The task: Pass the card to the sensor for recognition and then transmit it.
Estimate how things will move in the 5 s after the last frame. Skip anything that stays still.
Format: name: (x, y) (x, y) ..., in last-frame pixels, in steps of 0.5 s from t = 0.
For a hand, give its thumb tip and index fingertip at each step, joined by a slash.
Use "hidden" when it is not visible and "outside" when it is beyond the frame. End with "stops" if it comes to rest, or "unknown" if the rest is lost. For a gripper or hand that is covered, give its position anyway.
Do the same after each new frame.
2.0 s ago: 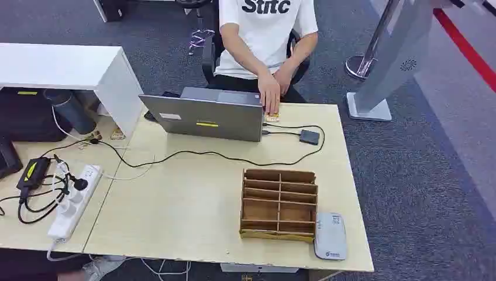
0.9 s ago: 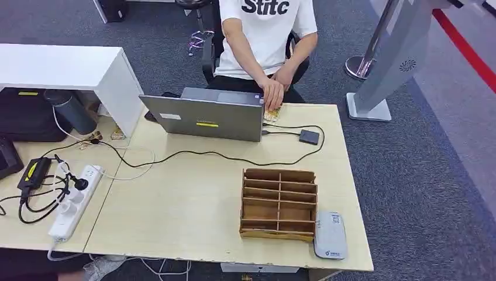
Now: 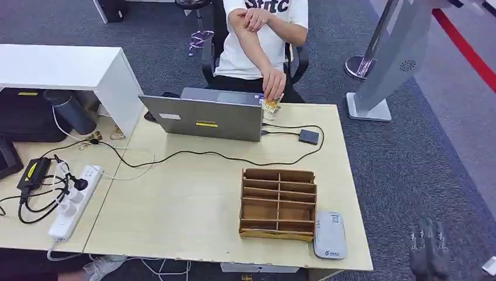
yellow card: (272, 102) (279, 92) (273, 89) (269, 85) (264, 81) (267, 105) (269, 111) (271, 107) (318, 141) (362, 174) (348, 199)
human hand on the left: (264, 93)/(267, 99) (268, 82)/(274, 87) (269, 79)/(266, 86) (262, 77)/(258, 83) (254, 75)/(251, 81) (259, 101)/(254, 107) (257, 104)/(251, 111) (254, 87)/(246, 93) (225, 76)/(220, 82) (183, 82)/(177, 87) (167, 89)/(158, 93)
human hand on the right: (239, 13)/(243, 26) (253, 33)/(256, 42) (265, 71)/(268, 82) (266, 73)/(268, 85) (268, 75)/(269, 89) (271, 75)/(270, 90) (270, 75)/(270, 91) (270, 76)/(270, 91) (266, 75)/(267, 88) (263, 78)/(265, 90) (262, 82)/(265, 92)
robot hand: (403, 262)/(423, 220) (384, 196)/(410, 158) (357, 202)/(436, 146) (322, 166)/(369, 111) (287, 131)/(302, 77) (273, 126)/(281, 79) (269, 121)/(266, 100) (269, 115)/(270, 96) (310, 143)/(315, 128) (354, 175)/(361, 163) (344, 203)/(348, 190)

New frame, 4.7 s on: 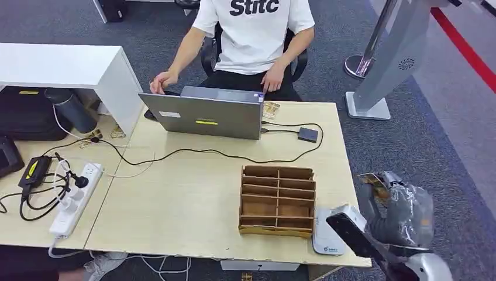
yellow card: (376, 185) (329, 209) (302, 221) (318, 211) (345, 202) (352, 205) (326, 218) (324, 221) (331, 205) (312, 157) (264, 118)
human hand on the left: (164, 88)/(156, 92) (168, 90)/(159, 93) (171, 91)/(160, 93) (167, 89)/(156, 92) (164, 87)/(153, 92) (169, 89)/(161, 94) (170, 90)/(161, 94) (171, 92)/(158, 92) (185, 80)/(174, 81) (224, 69)/(220, 75) (253, 83)/(247, 89)
human hand on the right: (262, 82)/(264, 92) (262, 82)/(265, 92) (263, 82)/(266, 93) (265, 82)/(268, 93) (265, 82)/(268, 93) (265, 83)/(269, 93) (265, 84)/(268, 95) (269, 87)/(273, 97) (272, 89)/(277, 99) stops
robot hand: (369, 187)/(376, 175) (327, 213)/(329, 200) (302, 227)/(303, 213) (316, 217)/(318, 203) (341, 208)/(345, 194) (348, 211)/(353, 197) (322, 223)/(326, 208) (319, 225)/(323, 210) (326, 208)/(331, 195) (307, 162)/(314, 147) (255, 132)/(259, 111)

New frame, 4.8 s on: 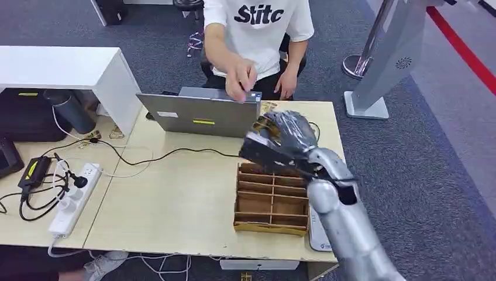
yellow card: (266, 126) (260, 108) (254, 89) (251, 81) stops
human hand on the right: (275, 91)/(281, 99) (268, 85)/(271, 92) (261, 78)/(261, 85) (255, 77)/(255, 84) (255, 81)/(255, 88) stops
robot hand: (261, 134)/(266, 116) (247, 130)/(249, 103) (232, 126)/(233, 90) (235, 142)/(241, 91) (251, 193)/(260, 129) (246, 252)/(238, 191) (246, 258)/(231, 202) (250, 252)/(233, 201) (253, 251)/(236, 202) (253, 252)/(236, 203) (257, 247)/(238, 200)

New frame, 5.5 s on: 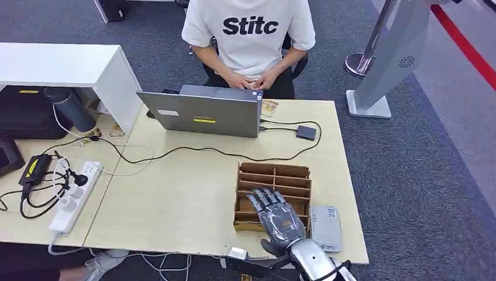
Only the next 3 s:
yellow card: (253, 84) (253, 84) (254, 84) (257, 83) (260, 85) stops
yellow card: hidden hidden (259, 218) (262, 206) (266, 196) (270, 174) (253, 123)
human hand on the left: (253, 81)/(252, 88) (253, 81)/(252, 88) (253, 78)/(253, 86) (255, 73)/(257, 82) (255, 63)/(257, 63) (254, 94)/(245, 109) (255, 112)/(240, 134)
human hand on the right: (255, 82)/(256, 88) (255, 82)/(256, 88) (256, 82)/(257, 88) (259, 81)/(261, 88) (264, 82)/(264, 89) (267, 83)/(268, 89) (268, 84)/(268, 90)
robot hand: (262, 242)/(248, 196) (261, 235)/(252, 203) (262, 222)/(260, 210) (266, 212)/(265, 199) (270, 202)/(271, 189) (273, 180)/(274, 168) (257, 128)/(259, 114)

